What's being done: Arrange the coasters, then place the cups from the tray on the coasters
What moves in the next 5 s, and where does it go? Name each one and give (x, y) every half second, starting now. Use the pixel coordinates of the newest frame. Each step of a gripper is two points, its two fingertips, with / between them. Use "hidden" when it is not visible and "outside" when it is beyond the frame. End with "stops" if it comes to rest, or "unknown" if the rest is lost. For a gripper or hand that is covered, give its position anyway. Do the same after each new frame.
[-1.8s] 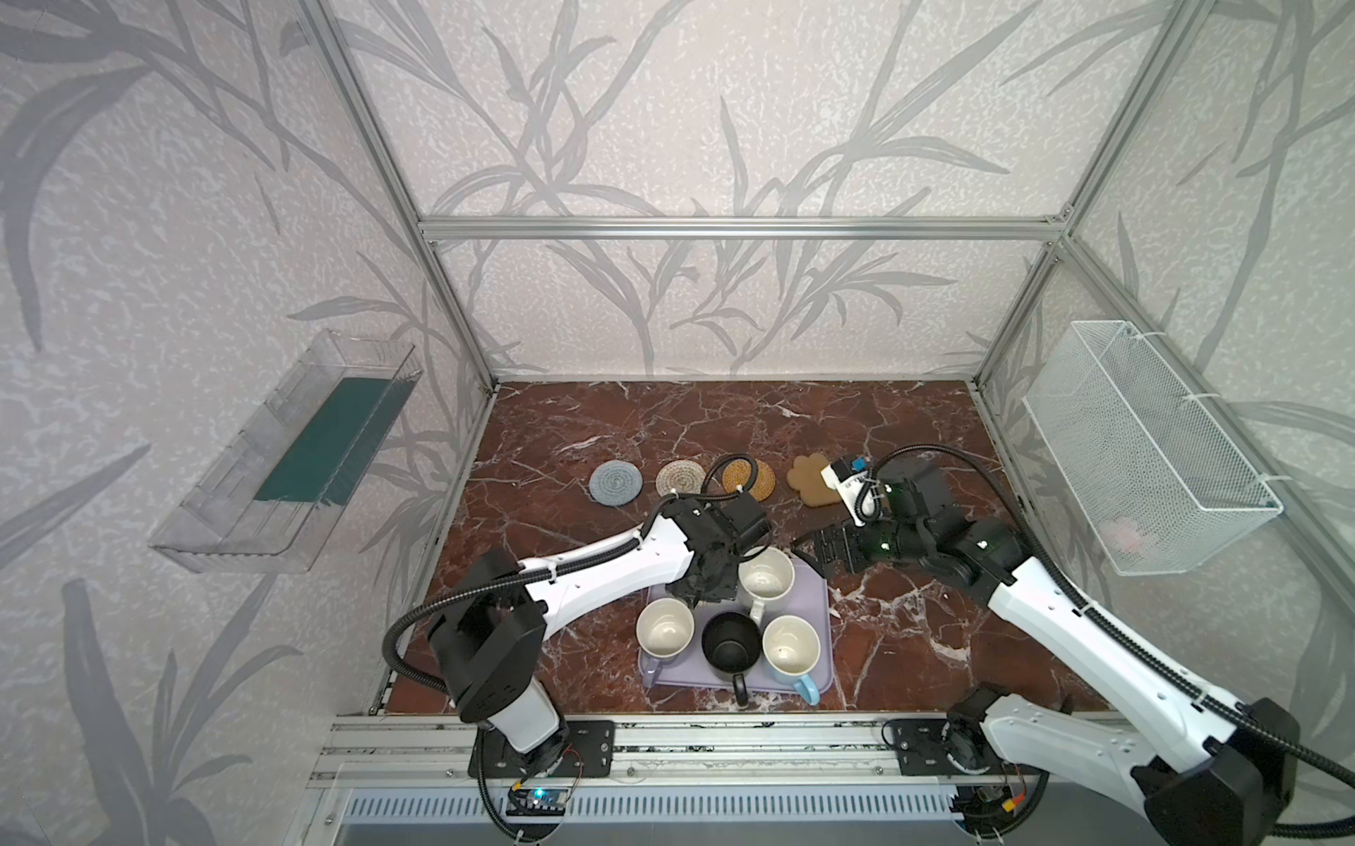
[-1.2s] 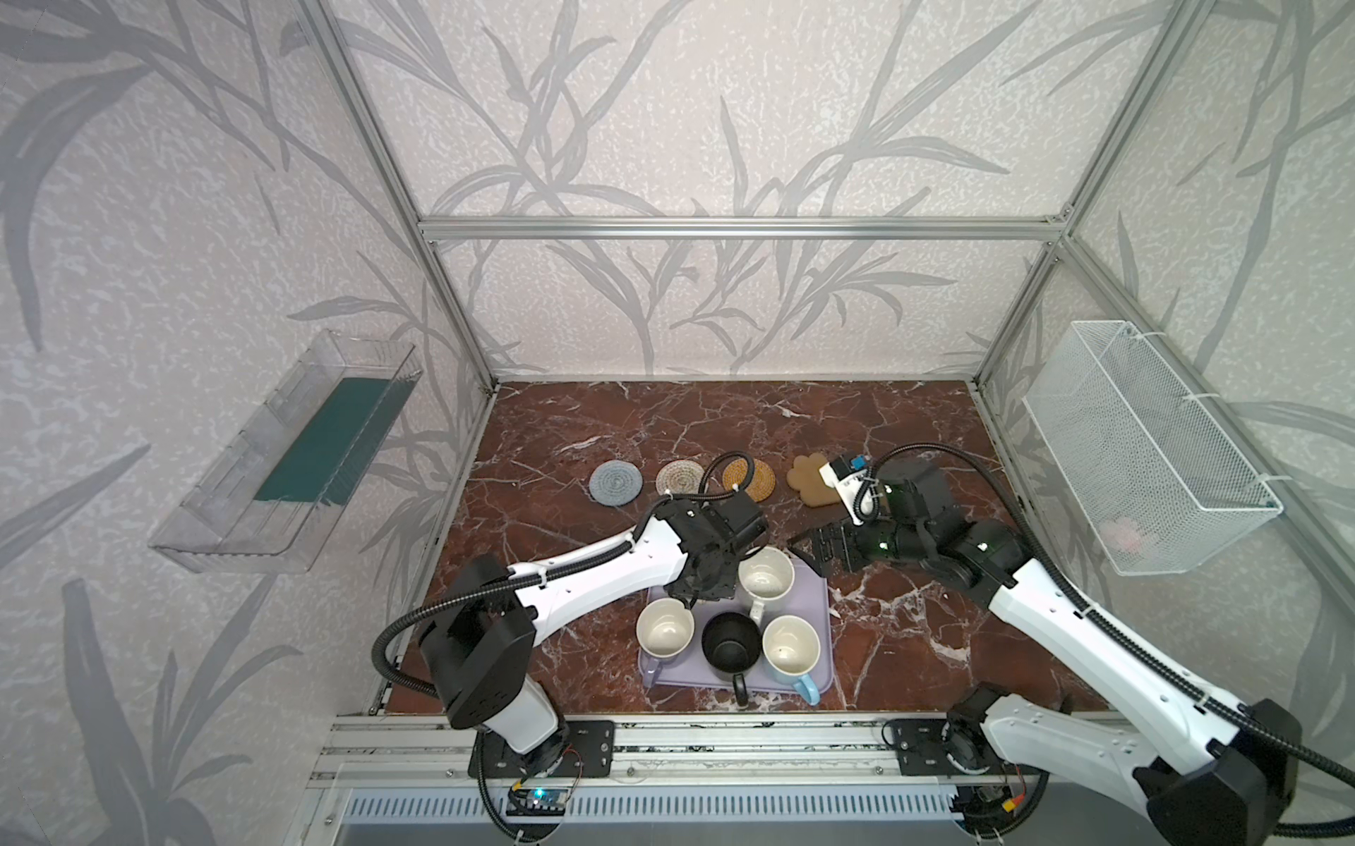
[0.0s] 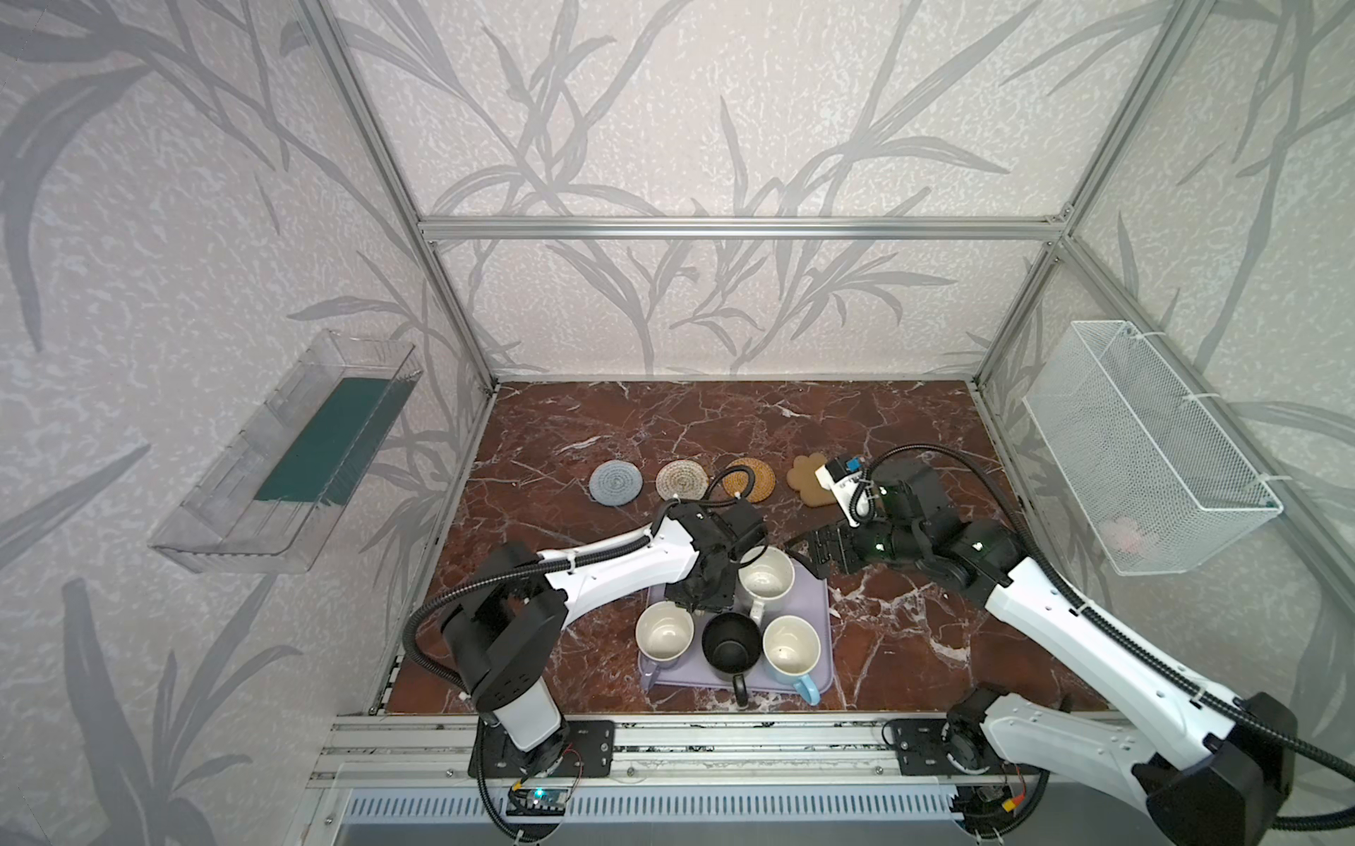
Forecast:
tan ceramic mug: hidden hidden hidden hidden (690, 499) (652, 464) (628, 442) (620, 446) (618, 454) stops
robot's left gripper: (693, 600)/(710, 602) (694, 603)/(707, 605) (695, 599)/(706, 600) (691, 582)/(701, 583) (666, 549)/(676, 550) (633, 505)/(643, 505) (614, 479)/(623, 478) (608, 483)/(617, 483) (607, 490)/(615, 489) stops
robot's right gripper: (785, 548)/(825, 530) (785, 549)/(826, 530) (786, 549)/(826, 531) (784, 549)/(825, 530) (760, 541)/(799, 523) (729, 506)/(770, 497) (688, 475)/(729, 471) (676, 476)/(716, 473) stops

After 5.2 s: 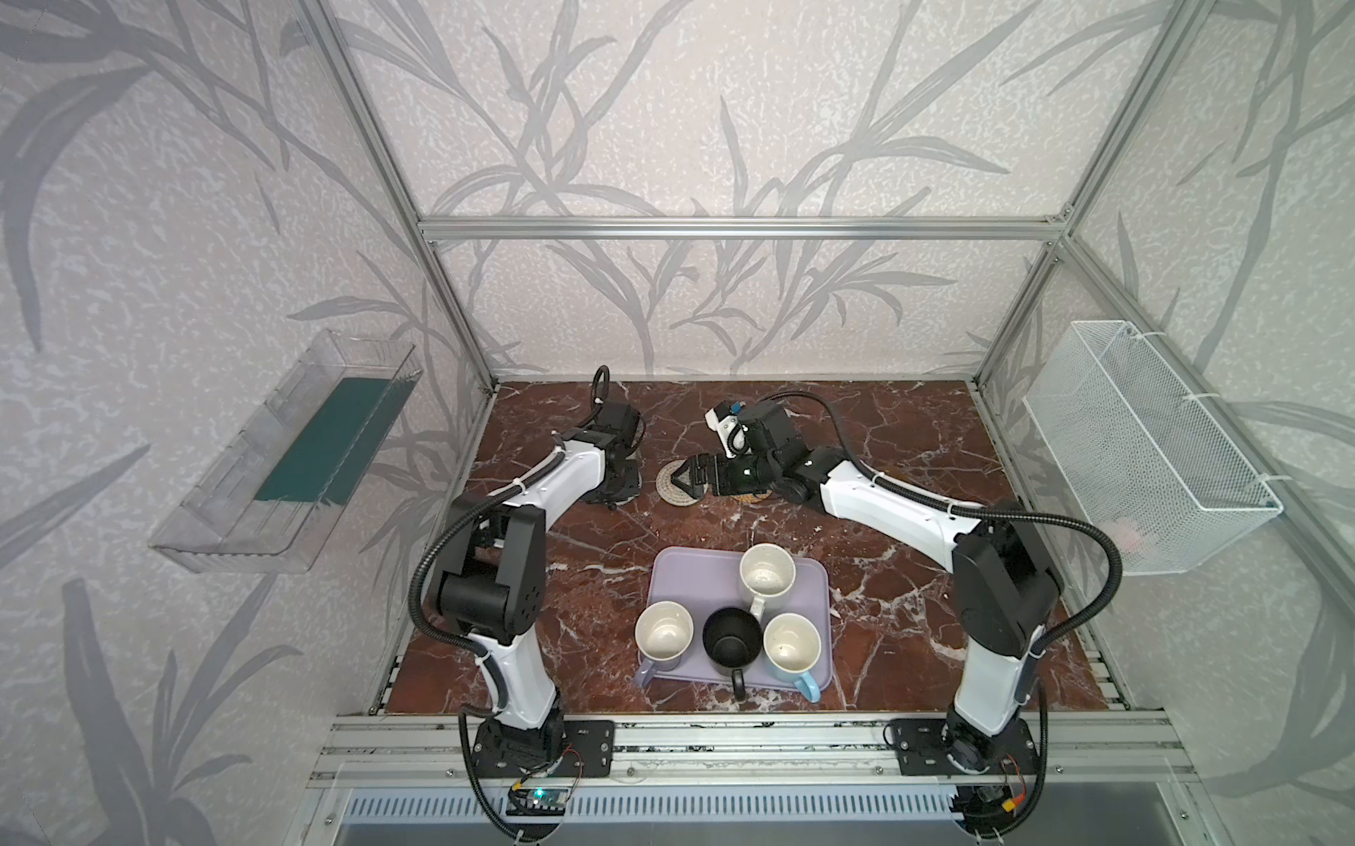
robot's left gripper: (606, 492)/(614, 491) (604, 500)/(613, 499) (606, 504)/(615, 503) (598, 503)/(624, 499) (579, 494)/(630, 483) (598, 486)/(649, 470) (634, 541)/(678, 522) (654, 567)/(697, 551) stops
robot's right gripper: (671, 480)/(710, 477) (667, 486)/(707, 483) (667, 486)/(706, 483) (666, 487)/(706, 483) (672, 490)/(713, 484) (725, 500)/(772, 487) (769, 578)/(820, 562) (756, 600)/(810, 583) (751, 598)/(802, 584) stops

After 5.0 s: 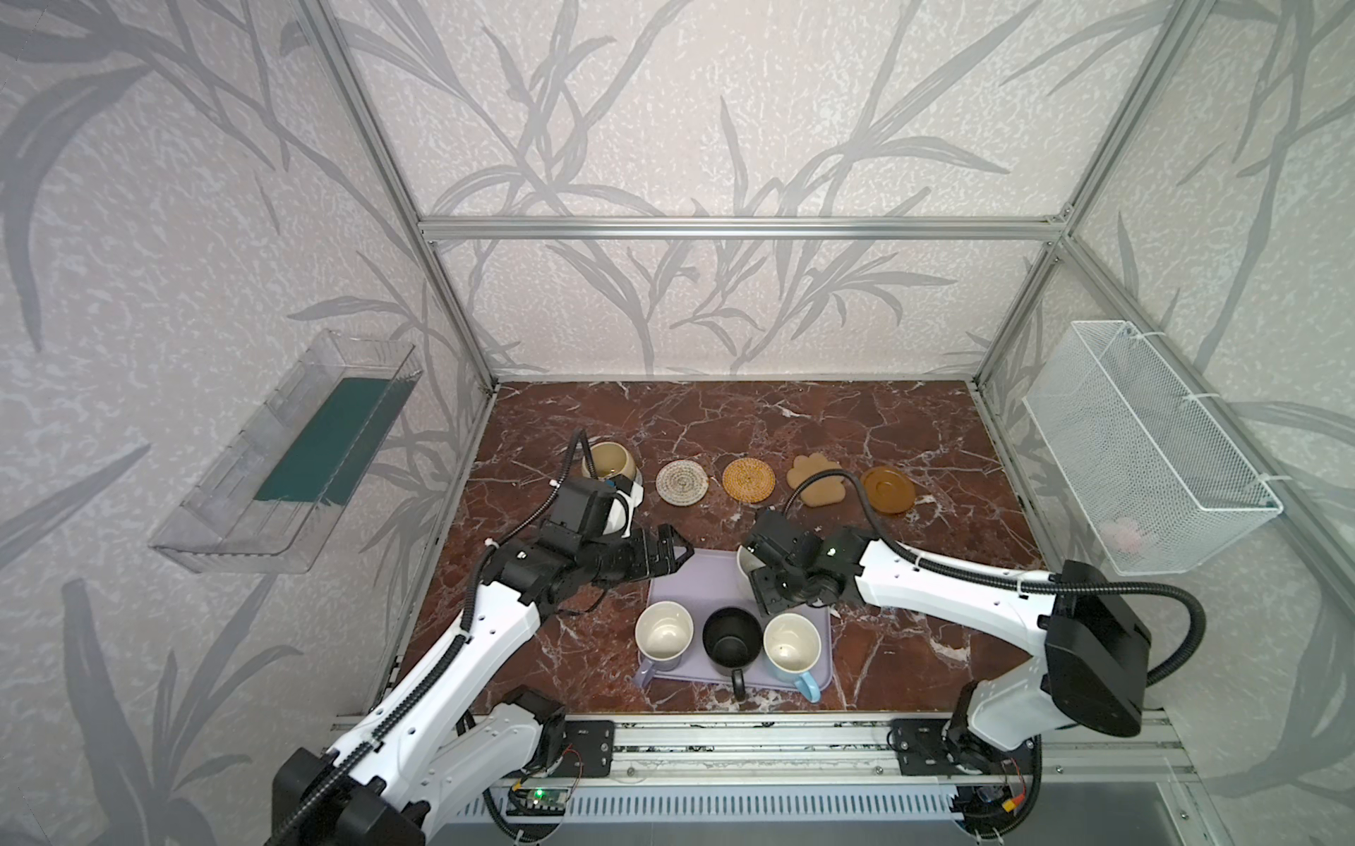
white mug: (764, 569) (764, 565) (764, 565) (764, 562) (764, 560) (763, 555) (753, 540) (727, 509) (709, 490) (693, 473) (681, 457)
robot's left gripper: (647, 562)/(693, 551) (665, 553)/(705, 539) (668, 557)/(707, 541) (669, 557)/(708, 541) (663, 558)/(705, 543) (667, 547)/(707, 531) (670, 527)/(705, 504) (651, 505)/(683, 477) (633, 490)/(664, 458) (625, 481)/(656, 449) (608, 467)/(639, 433)
robot's right gripper: (757, 592)/(791, 581) (762, 592)/(791, 583) (768, 596)/(789, 589) (771, 595)/(786, 590) (774, 589)/(784, 586) (773, 584)/(783, 580) (765, 570)/(776, 566) (739, 541)/(750, 537) (708, 504)/(719, 502) (693, 492)/(704, 491) (679, 465)/(689, 464)

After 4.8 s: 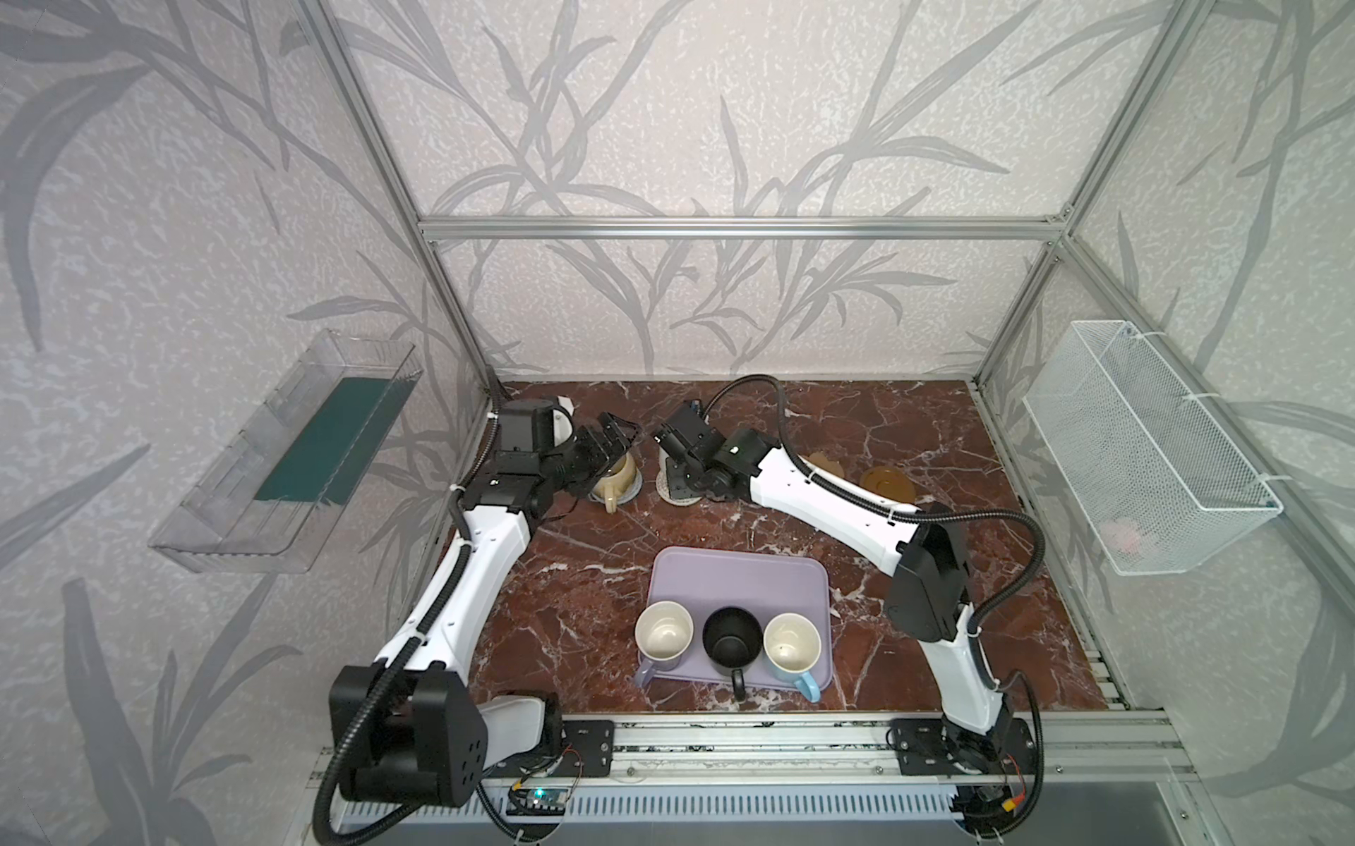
robot's left gripper: (610, 463)/(641, 429) (607, 465)/(636, 429) (601, 465)/(631, 429) (600, 466)/(629, 430) (604, 469)/(632, 434) (604, 469)/(634, 433) (605, 469)/(636, 432) (632, 508)/(676, 482) (624, 574)/(680, 560) (618, 628)/(678, 619) (624, 659)/(682, 658)
robot's right gripper: (684, 474)/(695, 473) (673, 462)/(683, 461) (671, 472)/(681, 471) (674, 480)/(684, 480) (677, 483)/(687, 483) (666, 485)/(696, 483) (662, 471)/(716, 470) (704, 481)/(757, 471) (728, 529)/(770, 508) (726, 561)/(760, 535) (736, 580)/(766, 550)

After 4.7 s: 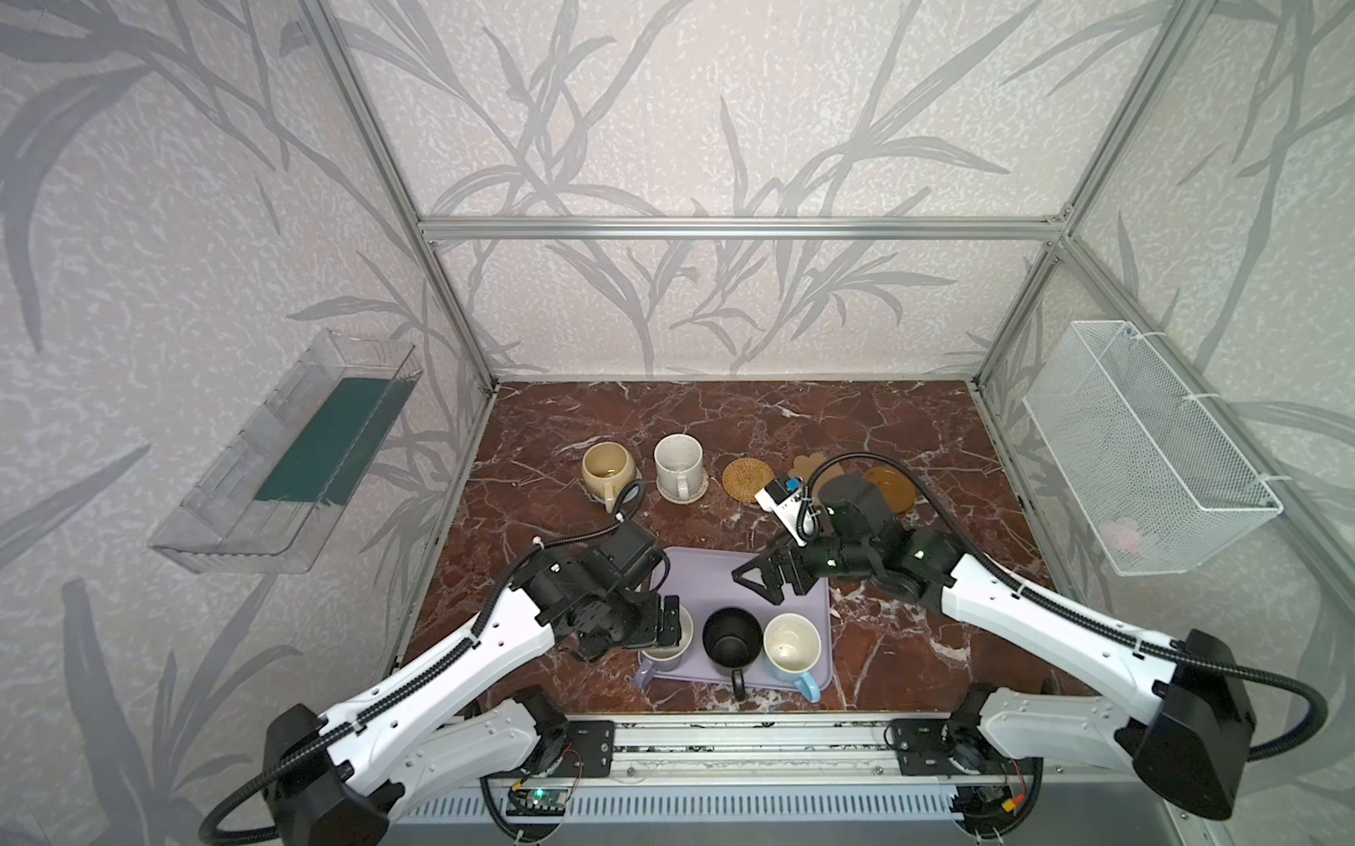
lavender mug with cream interior: (665, 632) hidden hidden hidden hidden hidden hidden hidden hidden (684, 550) hidden
robot's left gripper: (620, 642)/(680, 636) (626, 667)/(678, 669) (637, 666)/(675, 669) (643, 668)/(671, 671) (642, 666)/(663, 668) (655, 659)/(663, 660) (655, 656)/(664, 657) (649, 649)/(657, 650) (653, 638)/(661, 639) (662, 609)/(670, 609) (682, 570)/(691, 571)
robot's right gripper: (734, 576)/(765, 547) (735, 583)/(764, 553) (722, 616)/(749, 578) (719, 618)/(746, 580) (711, 621)/(739, 583) (710, 619)/(738, 581) (716, 617)/(747, 578) (720, 609)/(753, 571) (725, 599)/(762, 565) (733, 574)/(775, 548) (751, 539)/(793, 524)

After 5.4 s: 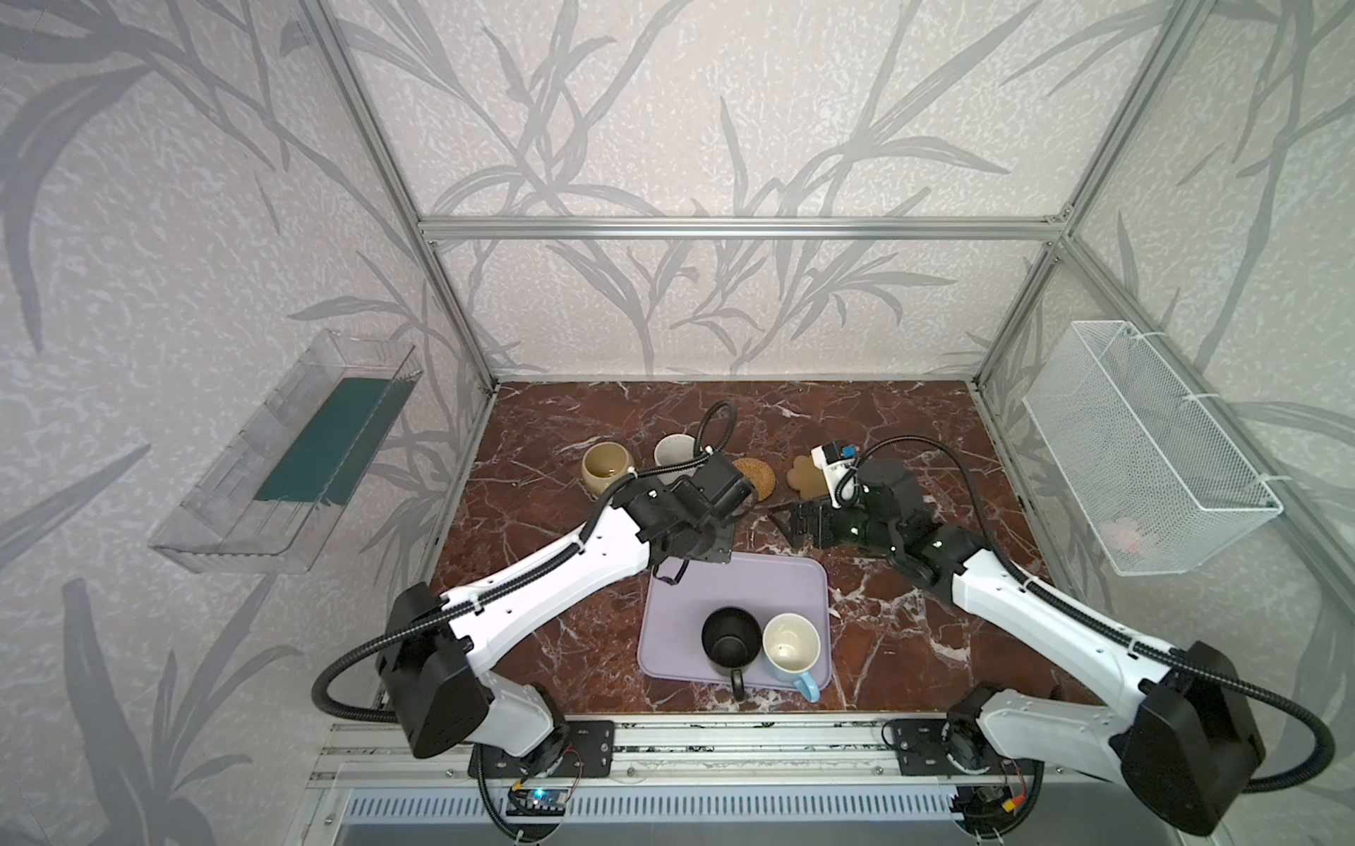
robot's left gripper: (704, 538)/(713, 539) (734, 503)/(742, 505) (745, 483)/(752, 483) (749, 490)/(756, 491) (752, 490)/(759, 490) (751, 492)/(758, 492) (741, 497)/(765, 496) (725, 485)/(777, 481) (699, 477)/(752, 466) (672, 524)/(722, 512) (653, 568)/(702, 553)
robot's right gripper: (769, 513)/(810, 504) (793, 492)/(831, 487) (800, 488)/(835, 483) (806, 485)/(841, 479) (805, 486)/(839, 480) (805, 487)/(839, 481) (804, 491)/(838, 485) (806, 500)/(839, 494) (779, 554)/(824, 533) (754, 620)/(799, 589) (731, 671)/(758, 646)

